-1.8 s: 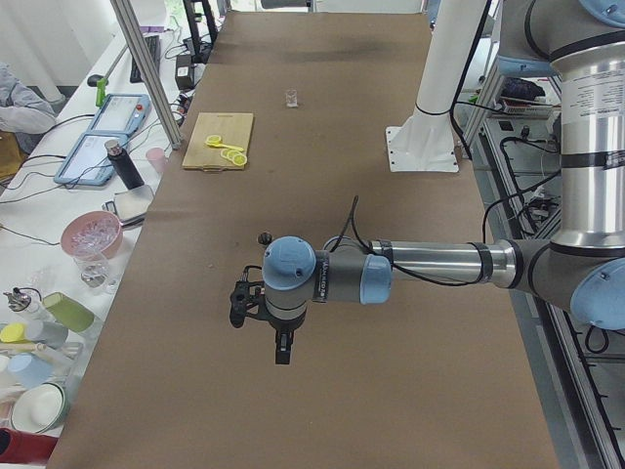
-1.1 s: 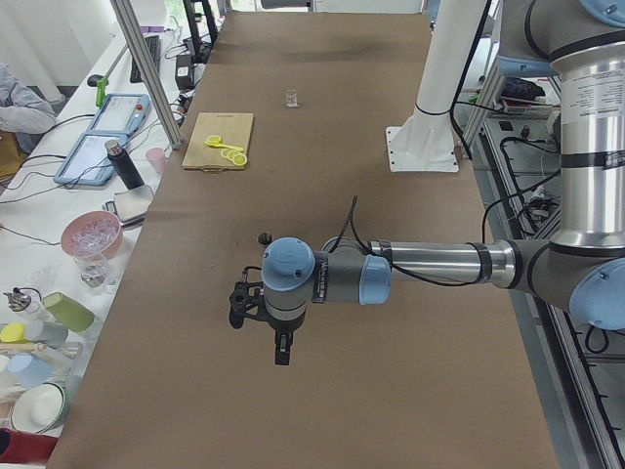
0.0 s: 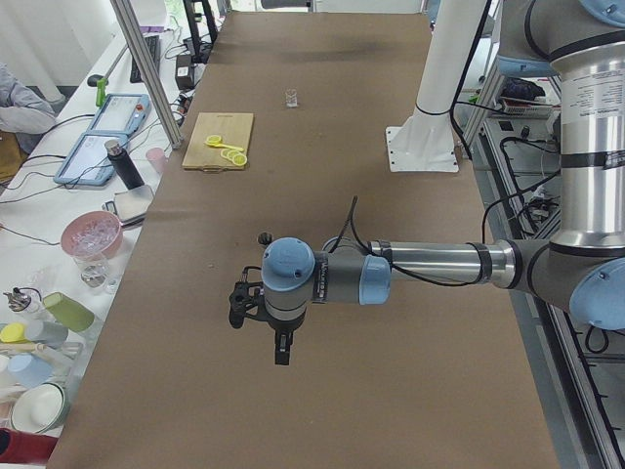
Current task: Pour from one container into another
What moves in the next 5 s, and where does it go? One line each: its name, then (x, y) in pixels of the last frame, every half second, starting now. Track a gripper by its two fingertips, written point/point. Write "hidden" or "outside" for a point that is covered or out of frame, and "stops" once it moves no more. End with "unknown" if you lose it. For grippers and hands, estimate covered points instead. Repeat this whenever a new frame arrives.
robot's left gripper: (283, 356)/(287, 318) (283, 356)/(287, 318) (282, 353)/(287, 315) (282, 354)/(287, 316) (252, 361)/(259, 324) (235, 348)/(245, 312) (236, 336)/(251, 302) (244, 332)/(262, 300) (236, 314)/(259, 289) (226, 289)/(249, 268) (229, 270)/(249, 250)
robot's right gripper: (310, 11)/(310, 3) (310, 11)/(310, 2) (310, 11)/(310, 3) (310, 11)/(310, 3) (307, 10)/(308, 2) (301, 9)/(300, 1) (294, 14)/(291, 8) (285, 23)/(277, 18) (286, 37)/(275, 32) (285, 55)/(272, 49) (290, 63)/(274, 58)

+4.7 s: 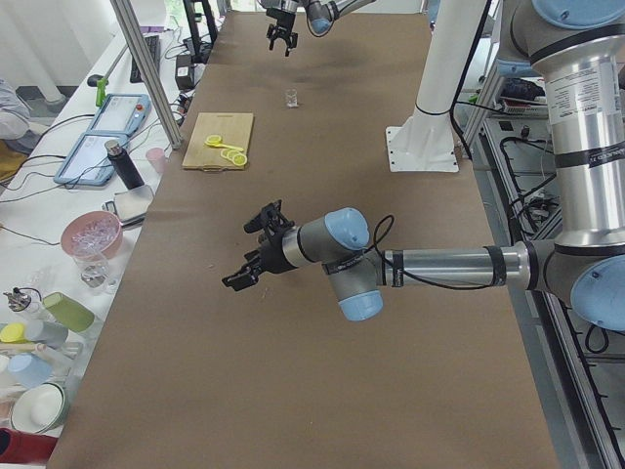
robot's left gripper: (226, 283)/(246, 261) (238, 259)/(255, 240) (263, 251)/(275, 232) (268, 250)/(279, 229) (275, 247)/(285, 225) (275, 239)/(284, 215) (300, 249)/(306, 225) (304, 262)/(308, 240) (294, 262)/(295, 242) (274, 257)/(273, 238) (266, 260)/(264, 244)
robot's right gripper: (287, 60)/(272, 54) (292, 66)/(275, 61) (295, 72)/(278, 69) (292, 77)/(274, 74) (295, 87)/(276, 85) (301, 93)/(282, 92) (300, 96)/(281, 95) (301, 98)/(282, 98) (304, 101)/(286, 102) stops

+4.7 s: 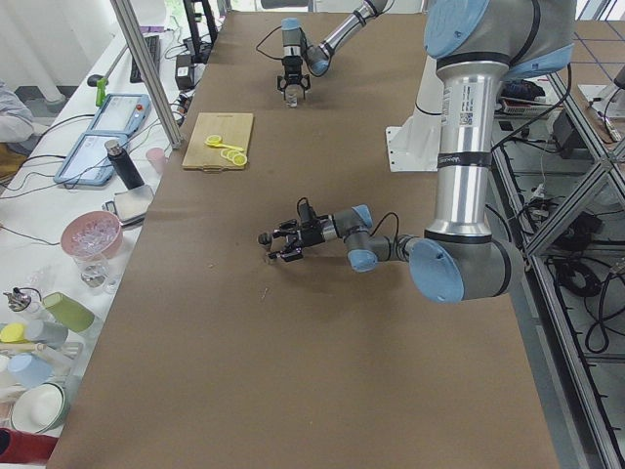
small clear glass cup: (291, 98) (293, 98) (294, 96) (291, 92) (288, 88) (287, 78) (286, 67) (288, 57) (289, 52) (291, 47) (293, 44)
metal jigger: (266, 248) (266, 248) (264, 241) (259, 222) (255, 202) (246, 165) (238, 126) (246, 116) (252, 115) (256, 116) (262, 116)
robot's left gripper: (270, 257)/(269, 238) (264, 262)/(262, 246) (260, 258)/(258, 249) (257, 250)/(256, 245) (248, 213)/(248, 208) (238, 159)/(239, 156) (231, 129)/(233, 125) (236, 119)/(238, 117) (247, 124)/(249, 121) (251, 124)/(253, 122) (257, 118)/(259, 115)
robot's right gripper: (305, 103)/(287, 103) (304, 104)/(289, 105) (302, 105)/(292, 106) (300, 104)/(290, 104) (294, 97)/(284, 97) (288, 88)/(277, 87) (293, 75)/(282, 75) (294, 66)/(283, 66) (297, 60)/(286, 60) (298, 54)/(287, 54) (300, 52)/(289, 51)

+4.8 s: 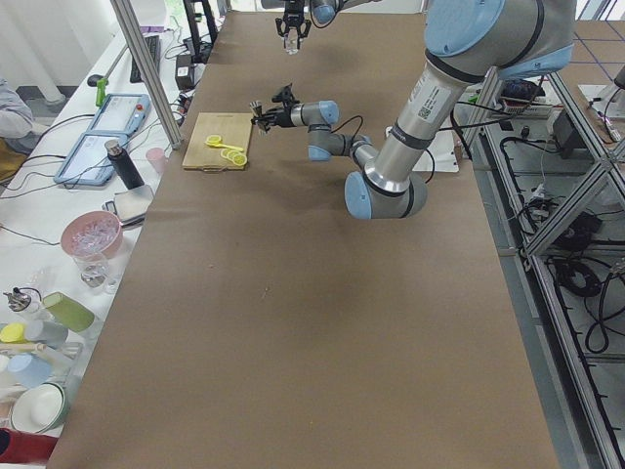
small clear glass cup: (292, 44) (295, 45) (297, 45) (300, 46) (299, 48) (298, 51) (299, 55) (300, 60) (301, 65) (302, 69) (302, 72)
metal jigger: (259, 117) (269, 113) (279, 109) (290, 105) (296, 105) (301, 105) stops
robot's left gripper: (254, 121)/(257, 118) (264, 116)/(267, 113) (274, 113)/(277, 110) (284, 110)/(287, 108) (294, 110)/(297, 107) stops
robot's right gripper: (299, 52)/(288, 52) (303, 50)/(292, 49) (308, 50)/(297, 49) (307, 55)/(296, 54) (305, 60)/(294, 59) (305, 61)/(293, 60) (309, 69)/(298, 68) (311, 71)/(299, 71) (310, 73)/(298, 73) (312, 77)/(300, 78) (311, 79)/(300, 79)

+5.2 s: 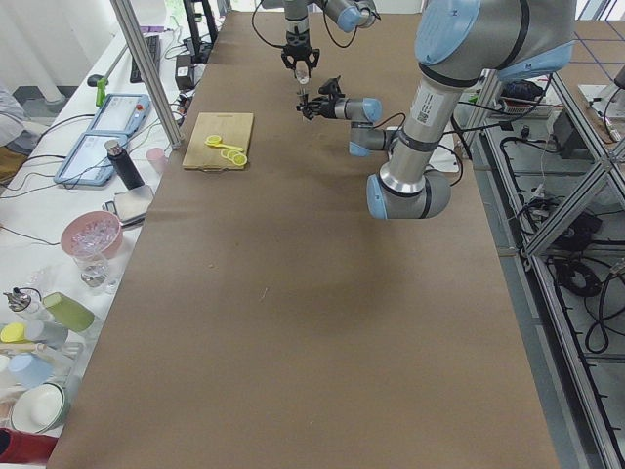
small clear glass cup: (302, 73) (302, 74) (303, 74) (303, 76) (304, 76) (305, 71) (305, 65) (303, 60) (298, 54) (293, 48) (293, 46)
metal jigger: (303, 105) (303, 105) (303, 105) (303, 105) (303, 105) (303, 105) (303, 105) (303, 105) (303, 107) (303, 108) (296, 121)
robot's left gripper: (298, 109)/(300, 107) (298, 109)/(300, 107) (298, 109)/(300, 107) (298, 109)/(300, 106) (298, 109)/(300, 106) (298, 109)/(300, 107) (298, 109)/(300, 107) (298, 109)/(300, 107) (298, 109)/(300, 107) (298, 109)/(300, 107) (295, 121)/(297, 119)
robot's right gripper: (311, 80)/(299, 80) (310, 81)/(298, 82) (312, 79)/(300, 80) (313, 81)/(301, 82) (312, 81)/(301, 82) (313, 81)/(301, 83) (314, 76)/(302, 78) (311, 63)/(299, 64) (306, 56)/(294, 57) (302, 56)/(291, 57) (299, 57)/(288, 57)

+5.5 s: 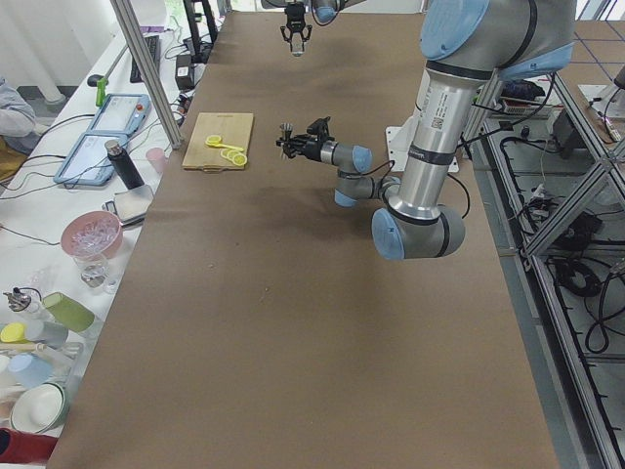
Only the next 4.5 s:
small clear glass cup: (297, 45) (299, 50) (300, 57) (301, 66) (302, 75) (304, 82) (307, 84) (310, 87) stops
metal jigger: (285, 141) (275, 170) (269, 195) (271, 211) (272, 227) (274, 237) (277, 236) (279, 236) (283, 240) (287, 246)
robot's left gripper: (280, 139)/(283, 137) (269, 173)/(272, 171) (256, 196)/(260, 193) (253, 216)/(256, 213) (255, 230)/(258, 226) (266, 245)/(267, 240) (269, 242)/(269, 237) (270, 243)/(270, 238) (275, 250)/(274, 244) (279, 254)/(278, 249)
robot's right gripper: (303, 55)/(293, 56) (305, 58)/(295, 59) (306, 65)/(297, 66) (304, 75)/(295, 76) (306, 84)/(296, 85) (310, 90)/(300, 90) (314, 94)/(305, 94) (316, 94)/(307, 95) stops

